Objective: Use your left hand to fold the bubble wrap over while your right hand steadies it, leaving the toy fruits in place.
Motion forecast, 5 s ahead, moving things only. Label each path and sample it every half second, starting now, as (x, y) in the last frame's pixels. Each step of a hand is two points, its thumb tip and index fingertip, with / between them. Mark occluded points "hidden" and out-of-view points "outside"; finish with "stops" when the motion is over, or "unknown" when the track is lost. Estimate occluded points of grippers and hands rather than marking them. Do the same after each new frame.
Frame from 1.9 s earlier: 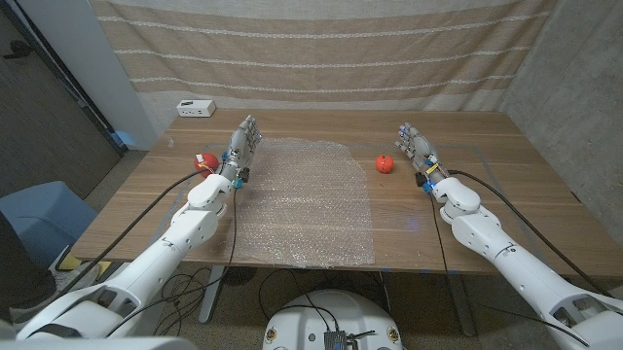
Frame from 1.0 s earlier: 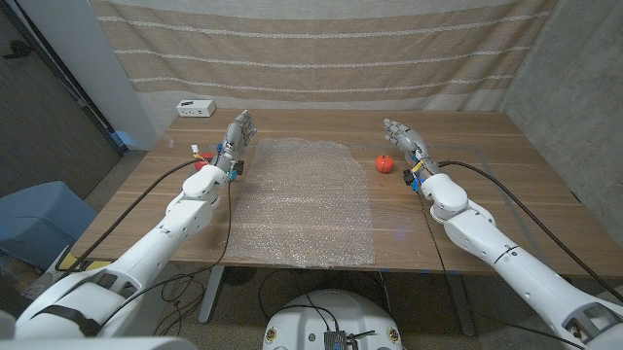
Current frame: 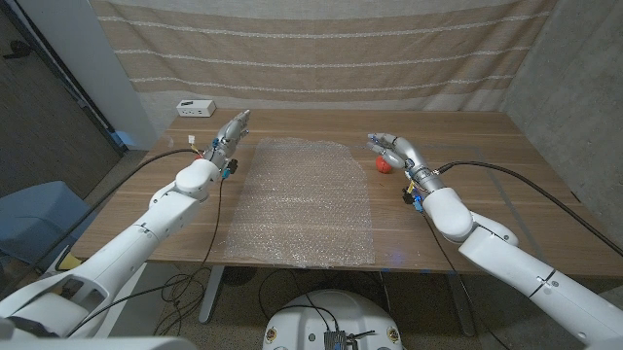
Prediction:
left robot hand: (247, 131)/(249, 111) (248, 130)/(255, 112) (251, 130)/(263, 116) (261, 130)/(263, 119) (271, 131)/(264, 122) (273, 136)/(266, 126) (276, 137)/(269, 129) (276, 139)/(272, 131) (277, 140)/(274, 134) (279, 140)/(279, 133) (283, 136)/(287, 127)
right robot hand: (369, 145)/(368, 135) (362, 156)/(360, 145) (354, 172)/(352, 159) (348, 189)/(347, 175) (342, 205)/(340, 192) (340, 216)/(338, 205) (340, 223)/(338, 215) (342, 226)/(341, 218) (344, 229)/(343, 222) stops

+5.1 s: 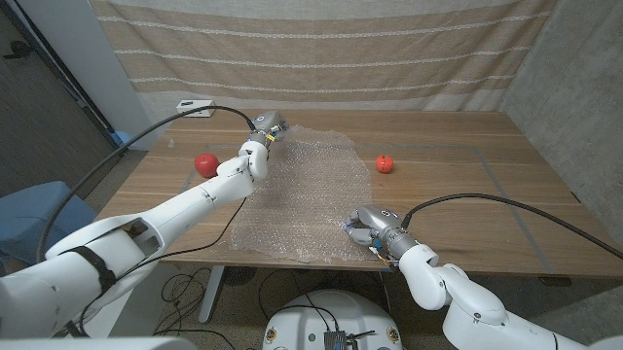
clear bubble wrap sheet: (307, 197) (311, 194) (311, 194) (310, 195) (309, 197) (309, 199) (310, 203) (311, 205) (313, 208) (317, 212) (322, 218)
left robot hand: (284, 135)/(288, 126) (294, 130)/(302, 124) (296, 131)/(304, 125) (296, 133)/(304, 127) (298, 138)/(306, 132) (300, 146)/(307, 142) (297, 157)/(306, 155) (283, 163)/(293, 162) (270, 175)/(282, 174) (266, 186)/(278, 185) (274, 196)/(285, 195)
right robot hand: (346, 229)/(346, 224) (349, 227)/(349, 222) (349, 227)/(348, 221) (348, 226)/(348, 219) (348, 225)/(347, 218) (347, 225)/(347, 218) (350, 223)/(349, 216) (352, 220)/(353, 214) (353, 219)/(354, 212) (358, 213)/(358, 206) (368, 202)/(369, 194)

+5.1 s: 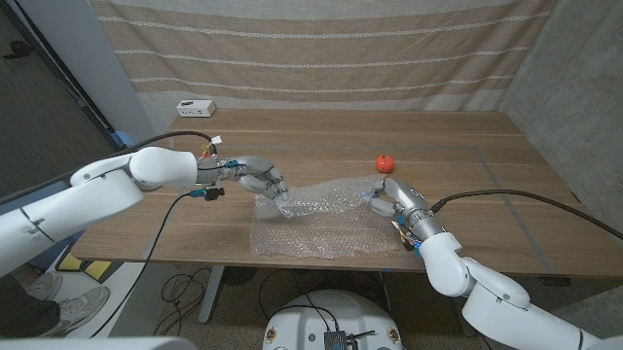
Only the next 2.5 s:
left robot hand: (275, 198)/(286, 197) (282, 199)/(294, 203) (285, 200)/(306, 193) (302, 184)/(317, 162) (297, 141)/(298, 113) (284, 125)/(278, 99)
right robot hand: (370, 200)/(371, 192) (390, 163)/(391, 154) (404, 153)/(408, 143) (397, 152)/(401, 143) (386, 149)/(391, 137) (386, 138)/(392, 125)

